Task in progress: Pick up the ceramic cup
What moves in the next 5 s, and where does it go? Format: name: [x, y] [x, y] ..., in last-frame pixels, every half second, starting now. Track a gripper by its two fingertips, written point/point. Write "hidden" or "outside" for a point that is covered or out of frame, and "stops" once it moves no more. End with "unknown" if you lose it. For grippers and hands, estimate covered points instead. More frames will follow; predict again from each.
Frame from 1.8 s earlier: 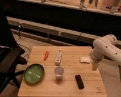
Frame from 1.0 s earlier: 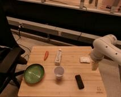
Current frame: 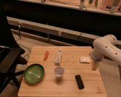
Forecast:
robot's right gripper: [93, 70]/[90, 56] [93, 70]/[89, 56] [92, 70]/[86, 57] [90, 70]/[83, 57] [88, 69]/[78, 57] [86, 69]/[75, 58] [83, 69]/[71, 60] [81, 69]/[67, 62] [79, 69]/[66, 63] [78, 69]/[64, 64] [77, 69]/[63, 65]

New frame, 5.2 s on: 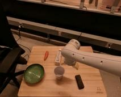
robot's right gripper: [77, 69]/[63, 65] [76, 70]/[62, 66] [76, 70]/[62, 67] [75, 71]/[61, 68] [74, 71]/[60, 68] [74, 72]/[60, 69] [73, 72]/[59, 70] [72, 72]/[59, 70] [72, 72]/[59, 70] stops

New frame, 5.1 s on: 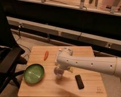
translucent plastic cup: [59, 72] [59, 72] [58, 72] [58, 71] [58, 71] [58, 71] [60, 69] [60, 68] [59, 67] [59, 66] [59, 65]
robot's right gripper: [71, 72]/[58, 70] [71, 72]/[58, 70] [71, 72]/[58, 70] [71, 72]/[58, 70] [71, 72]/[58, 70] [69, 71]/[59, 70] [66, 71]/[62, 70] [64, 68]/[63, 67] [64, 67]/[63, 67] [64, 66]/[63, 66] [65, 65]/[63, 65]

